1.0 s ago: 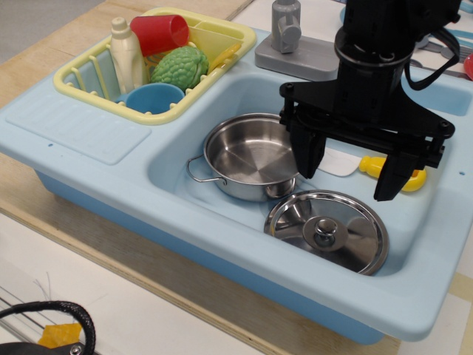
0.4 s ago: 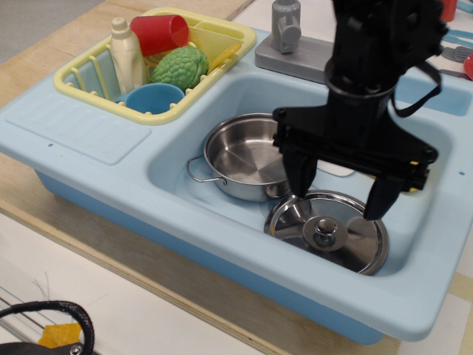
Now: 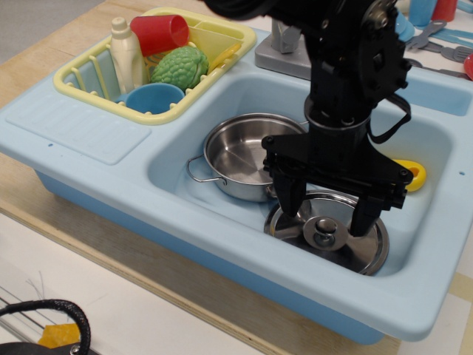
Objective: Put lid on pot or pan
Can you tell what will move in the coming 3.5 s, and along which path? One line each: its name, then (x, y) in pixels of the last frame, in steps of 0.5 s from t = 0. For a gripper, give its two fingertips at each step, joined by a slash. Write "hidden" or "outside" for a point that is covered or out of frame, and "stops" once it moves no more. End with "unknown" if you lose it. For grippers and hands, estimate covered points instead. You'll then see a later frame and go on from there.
round steel lid: (327, 234) (327, 235) (327, 236) (320, 235) (325, 218) (298, 178) (272, 135) (259, 151)
black robot gripper: (290, 215)/(358, 235) (296, 224)/(349, 240) (307, 240)/(338, 249) (305, 241)/(327, 248) (310, 224)/(333, 230) (284, 183)/(306, 187) (259, 138)/(279, 141) (231, 124)/(268, 136)

